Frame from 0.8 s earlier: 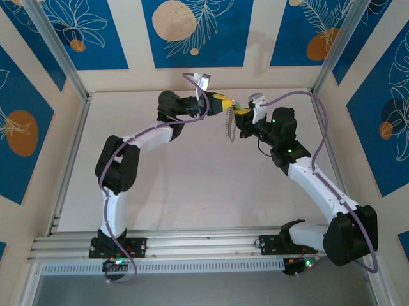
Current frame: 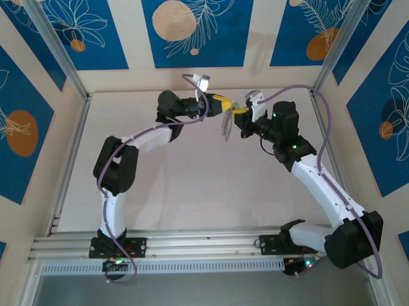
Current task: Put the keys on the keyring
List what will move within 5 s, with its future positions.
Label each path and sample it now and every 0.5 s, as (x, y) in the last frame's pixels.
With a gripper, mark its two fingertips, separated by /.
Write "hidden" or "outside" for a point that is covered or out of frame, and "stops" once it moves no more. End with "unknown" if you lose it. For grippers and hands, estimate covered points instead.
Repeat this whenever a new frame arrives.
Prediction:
metal keyring plate: (227, 124) (229, 124) (231, 124) (232, 123) (229, 122) (230, 121) (233, 119) (237, 117) (226, 121) (213, 120) (207, 136)
key with green tag: (236, 106) (237, 107) (239, 108) (240, 107) (237, 106) (237, 105) (240, 104) (242, 103) (236, 103) (221, 106) (221, 138)
robot's left gripper: (231, 104)/(231, 104) (231, 104)/(231, 104) (231, 103)/(231, 104) (231, 104)/(231, 104) (231, 103)/(231, 103) (231, 103)/(231, 103) (232, 103)/(232, 103) (225, 98)/(225, 102) (215, 93)/(216, 96) (211, 89)/(212, 93) (211, 89)/(212, 92)
robot's right gripper: (233, 112)/(234, 112) (238, 111)/(238, 111) (239, 116)/(240, 116) (241, 112)/(241, 112) (235, 113)/(235, 113) (237, 112)/(237, 111) (241, 109)/(242, 109) (242, 108)/(242, 108) (236, 109)/(237, 109) (221, 111)/(222, 110) (221, 147)/(221, 147)

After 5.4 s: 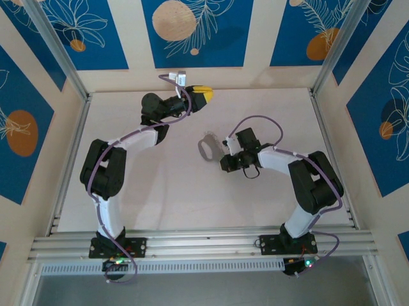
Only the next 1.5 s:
robot's left gripper: (211, 89)/(212, 93) (205, 94)/(210, 101) (144, 110)/(167, 115) (119, 154)/(142, 154)
robot's right gripper: (221, 165)/(222, 165) (228, 154)/(246, 151) (268, 130)/(288, 136) (269, 138)/(290, 142)

